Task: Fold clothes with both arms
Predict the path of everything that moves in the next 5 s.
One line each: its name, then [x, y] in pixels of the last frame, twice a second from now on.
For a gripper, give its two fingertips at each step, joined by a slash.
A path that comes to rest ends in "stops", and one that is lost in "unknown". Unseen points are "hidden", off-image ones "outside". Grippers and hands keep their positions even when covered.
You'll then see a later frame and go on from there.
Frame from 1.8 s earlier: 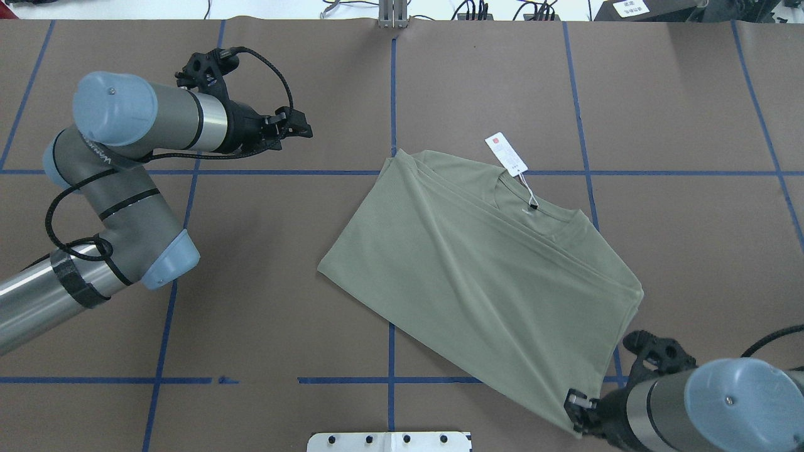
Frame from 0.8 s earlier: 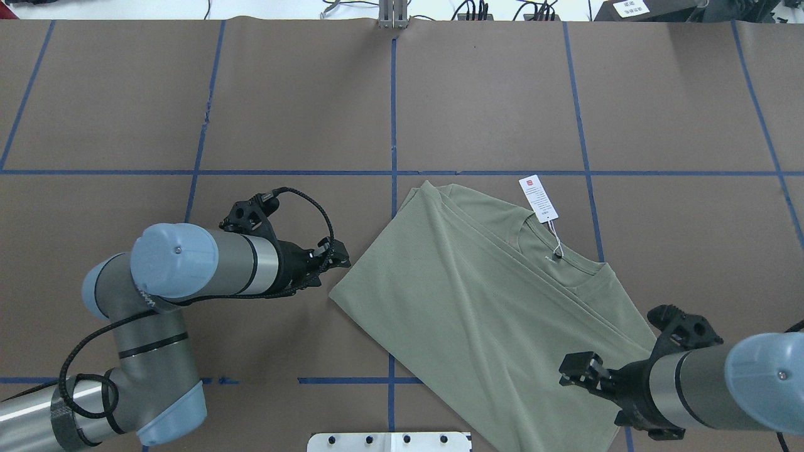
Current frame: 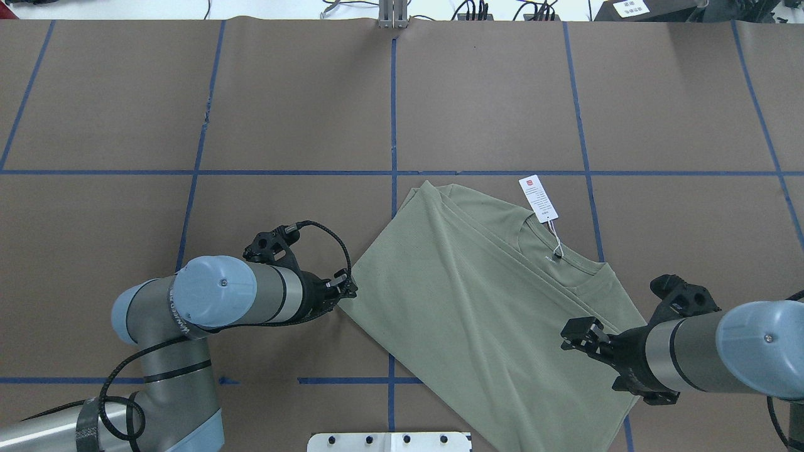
olive green T-shirt: [498, 316] [496, 315] [495, 314] [455, 282] [411, 242] [391, 207] stops
robot's left gripper: [332, 305]/[355, 292] [335, 303]/[352, 293] [336, 285]/[337, 285] [304, 224]/[304, 224] [289, 118]/[289, 118] [306, 80]/[307, 79] [298, 84]/[318, 76] [294, 94]/[314, 85] [293, 101]/[314, 92] [294, 108]/[315, 99] [294, 109]/[315, 100]
robot's right gripper: [566, 345]/[613, 382] [566, 346]/[613, 382] [564, 346]/[612, 382] [562, 345]/[609, 382] [556, 343]/[603, 380] [538, 335]/[583, 372] [496, 314]/[537, 349] [463, 303]/[500, 339] [451, 296]/[482, 332] stops

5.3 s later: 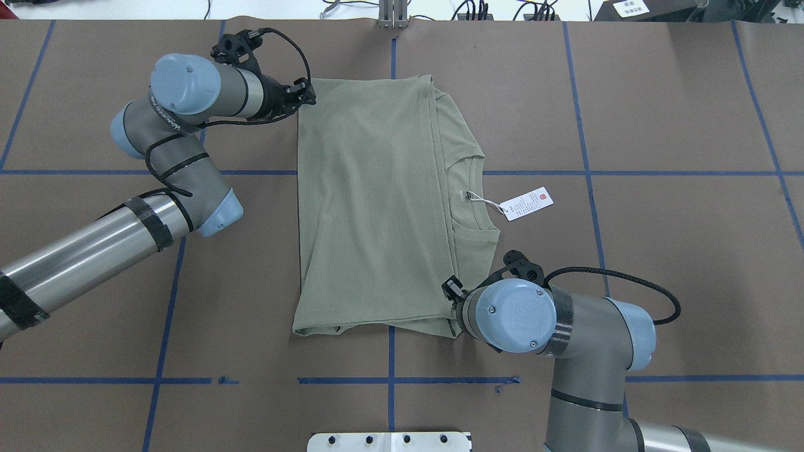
robot's left gripper: [294, 109]/[315, 100] [291, 111]/[312, 102] [292, 111]/[313, 102] [293, 126]/[313, 116] [290, 137]/[310, 126] stops
robot's right gripper: [457, 304]/[474, 323] [461, 314]/[461, 314] [460, 312]/[461, 312] [463, 312]/[463, 312] [458, 310]/[463, 316] [457, 307]/[467, 320] [454, 304]/[473, 327] [452, 306]/[473, 330] [454, 308]/[471, 328] [454, 307]/[473, 329] [456, 315]/[461, 321]

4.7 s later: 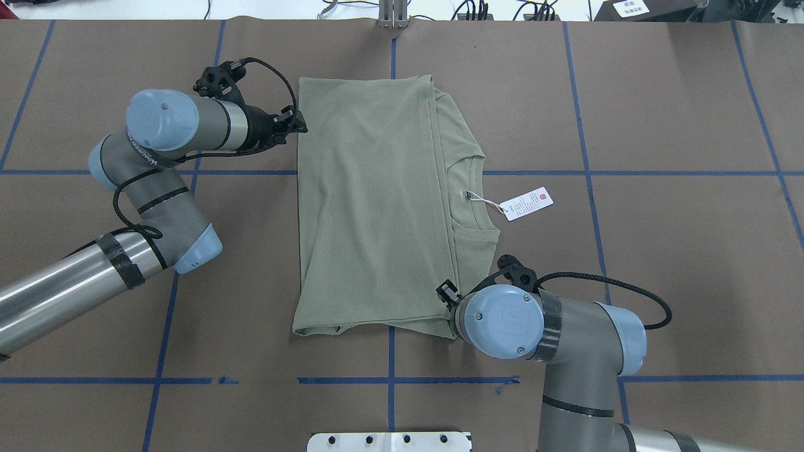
robot's left gripper: [287, 138]/[306, 128] [284, 140]/[303, 129] [284, 142]/[303, 131] [298, 175]/[317, 161] [302, 237]/[322, 222] [306, 306]/[325, 288] [296, 341]/[317, 323] [291, 347]/[314, 327] [294, 348]/[316, 329] [304, 333]/[311, 327] [315, 310]/[316, 309]
robot's right gripper: [453, 307]/[472, 329] [458, 317]/[458, 317] [456, 308]/[456, 308] [458, 309]/[458, 309] [463, 331]/[463, 331] [463, 339]/[464, 340] [463, 341]/[463, 342] [464, 337]/[464, 338] [464, 335]/[465, 335] [466, 331]/[466, 331] [467, 324]/[467, 324]

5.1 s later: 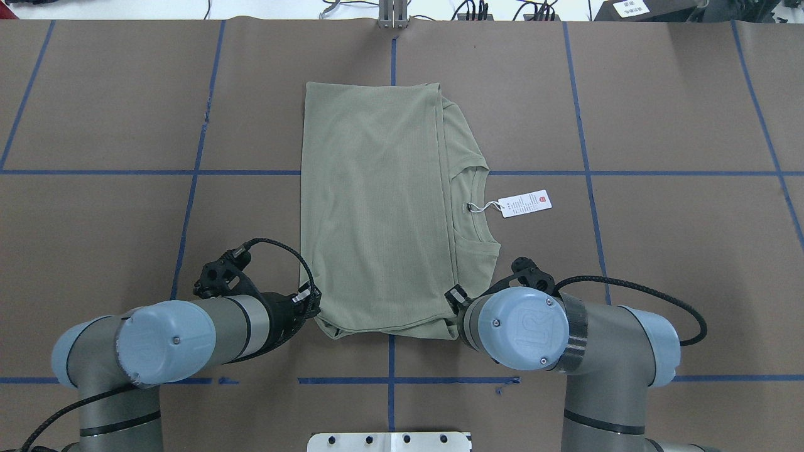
olive green T-shirt: [392, 212] [393, 209] [393, 185] [392, 160] [391, 147] [388, 142] stops
robot's left gripper: [315, 309]/[316, 308] [322, 295]/[323, 294] [324, 203]/[325, 202] [321, 117]/[322, 116] [312, 81]/[313, 80] [301, 83]/[302, 83] [281, 70]/[301, 59] [259, 53]/[282, 44] [150, 57]/[177, 59] [13, 69]/[45, 81] outside
robot's right gripper: [467, 323]/[467, 323] [467, 311]/[467, 311] [475, 242]/[475, 242] [464, 142]/[464, 142] [459, 90]/[459, 90] [460, 88]/[460, 88] [458, 78]/[478, 92] [497, 58]/[535, 79] [633, 70]/[676, 83] [769, 110]/outside outside

